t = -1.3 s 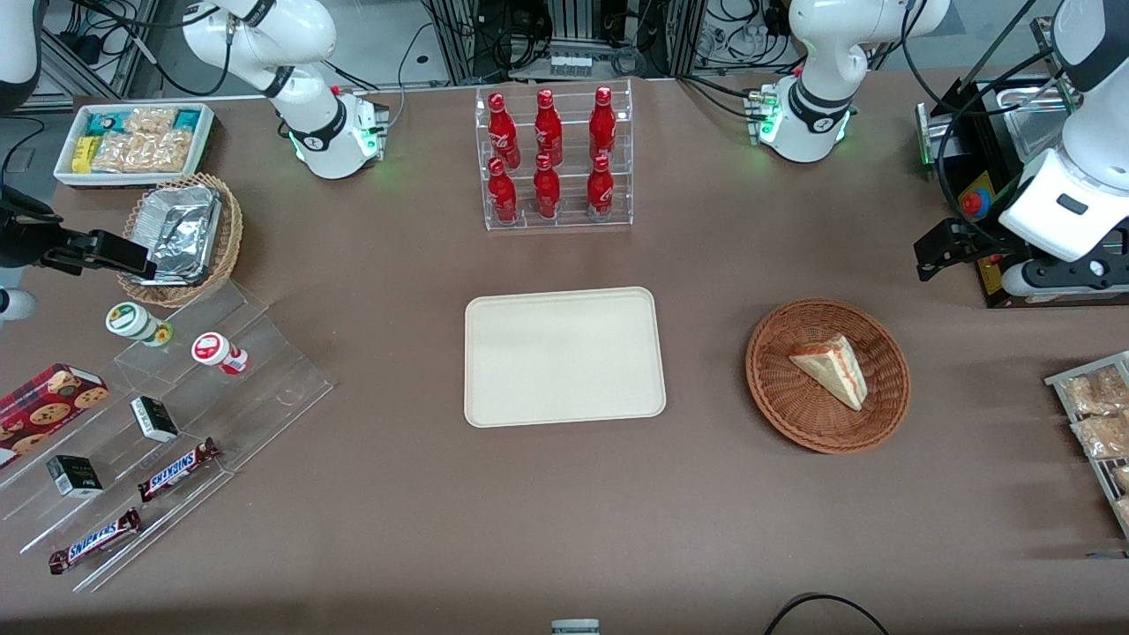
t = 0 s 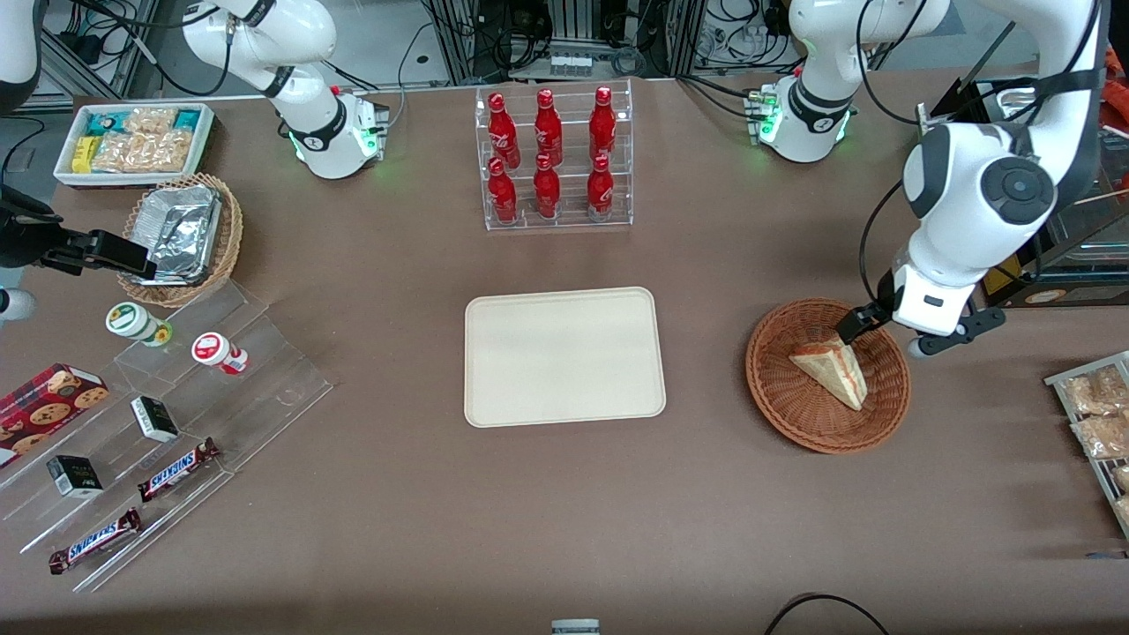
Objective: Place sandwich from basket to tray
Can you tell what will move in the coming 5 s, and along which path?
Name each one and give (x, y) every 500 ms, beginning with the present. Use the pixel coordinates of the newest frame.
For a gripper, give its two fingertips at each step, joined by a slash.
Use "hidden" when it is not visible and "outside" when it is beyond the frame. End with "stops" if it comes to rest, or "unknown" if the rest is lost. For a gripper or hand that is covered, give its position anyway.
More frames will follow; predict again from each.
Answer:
triangular sandwich: (834, 369) (834, 369) (834, 369) (835, 370) (836, 372) (847, 370) (815, 362) (708, 347) (624, 342) (564, 341) (559, 347)
gripper: (846, 339)/(894, 319) (836, 354)/(873, 325) (826, 361)/(859, 332) (821, 365)/(852, 336) (827, 361)/(840, 348) (846, 361)/(853, 354) (816, 337)/(823, 333) (700, 313)/(708, 310) (605, 308)/(612, 307) (561, 311)/(569, 311) (555, 325)/(562, 325)

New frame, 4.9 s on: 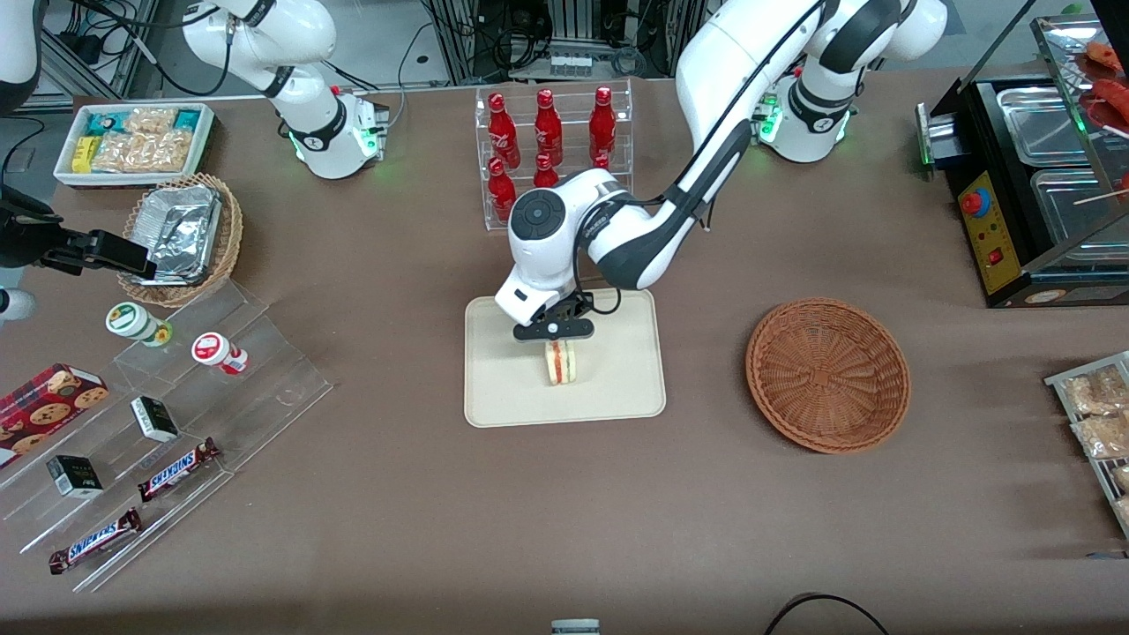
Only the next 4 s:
gripper: (555, 324)/(562, 323) (553, 326)/(565, 325) (531, 335)/(578, 326) (624, 321)/(681, 299) (751, 293)/(815, 273) (869, 282)/(939, 270) (941, 267)/(1016, 259) stops

